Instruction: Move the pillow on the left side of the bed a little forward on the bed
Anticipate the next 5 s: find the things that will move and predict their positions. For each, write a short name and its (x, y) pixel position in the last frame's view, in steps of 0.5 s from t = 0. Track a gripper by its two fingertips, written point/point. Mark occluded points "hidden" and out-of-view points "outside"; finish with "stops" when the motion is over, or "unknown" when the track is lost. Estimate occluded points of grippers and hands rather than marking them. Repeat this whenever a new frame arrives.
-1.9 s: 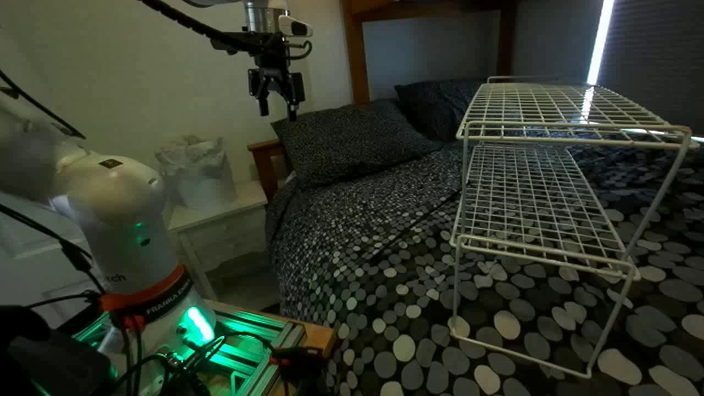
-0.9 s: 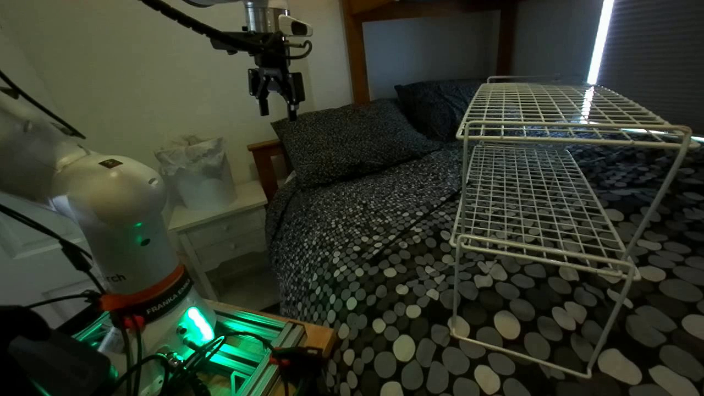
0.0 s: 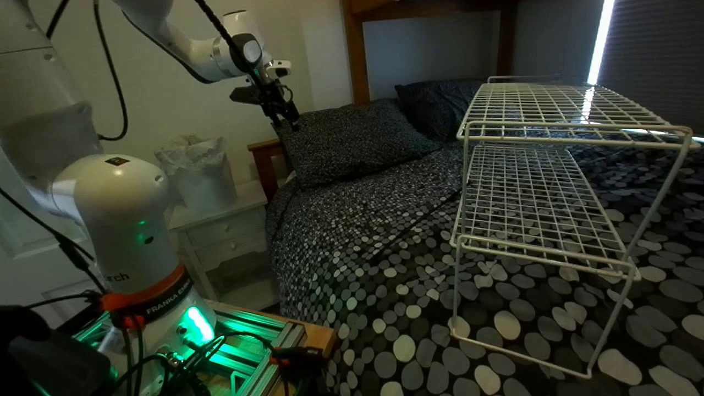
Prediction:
dark speckled pillow: (351, 141) (351, 141) (351, 141) (351, 141) (351, 141) (351, 141) (351, 141) (352, 137) (354, 133) (369, 120) (383, 120)
gripper: (297, 131)/(280, 128) (305, 124)/(289, 121) (306, 123)/(290, 120) (306, 125)/(293, 121) (306, 132)/(295, 126) (313, 141)/(302, 136) (312, 143)/(308, 141) (311, 140)/(311, 140) (317, 115)/(316, 115) (343, 80)/(343, 80) (368, 74)/(368, 75)

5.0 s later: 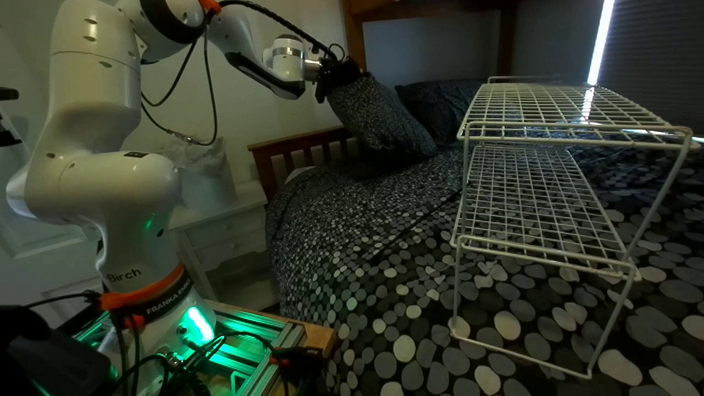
dark speckled pillow: (383, 120) (396, 136) (386, 149) (374, 162) (363, 173) (363, 173) (363, 173) (363, 173) (363, 173) (364, 169) (368, 153)
gripper: (368, 74)/(368, 75) (402, 99)/(401, 101) (462, 56)/(462, 58) (428, 102)/(427, 106) (368, 130)/(363, 141) (346, 146)/(337, 150) (334, 150)/(322, 150) (338, 156)/(323, 161) (344, 160)/(336, 167) (342, 158)/(340, 159) (353, 117)/(352, 118)

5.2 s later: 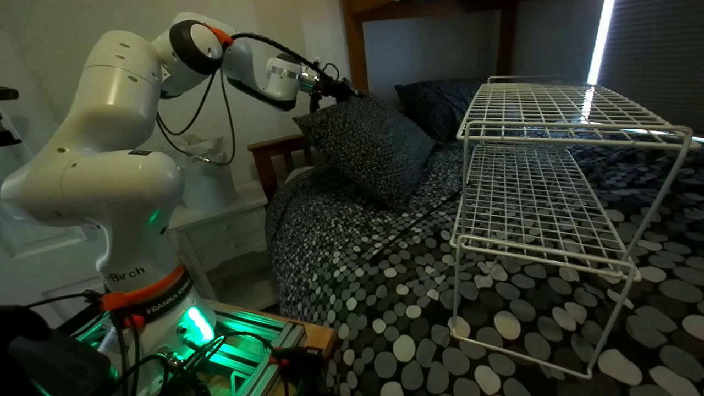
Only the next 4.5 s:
dark speckled pillow: (370, 146) (376, 116) (398, 87) (402, 115) (405, 143) (407, 167) (401, 176) (397, 179) stops
gripper: (363, 97)/(362, 98) (381, 57)/(381, 59) (390, 21)/(391, 23) (409, 38)/(410, 40) (417, 81)/(417, 83) (411, 118)/(411, 120) (400, 140)/(400, 141) (392, 147)/(392, 149) (363, 144)/(361, 141) (330, 141)/(323, 135)

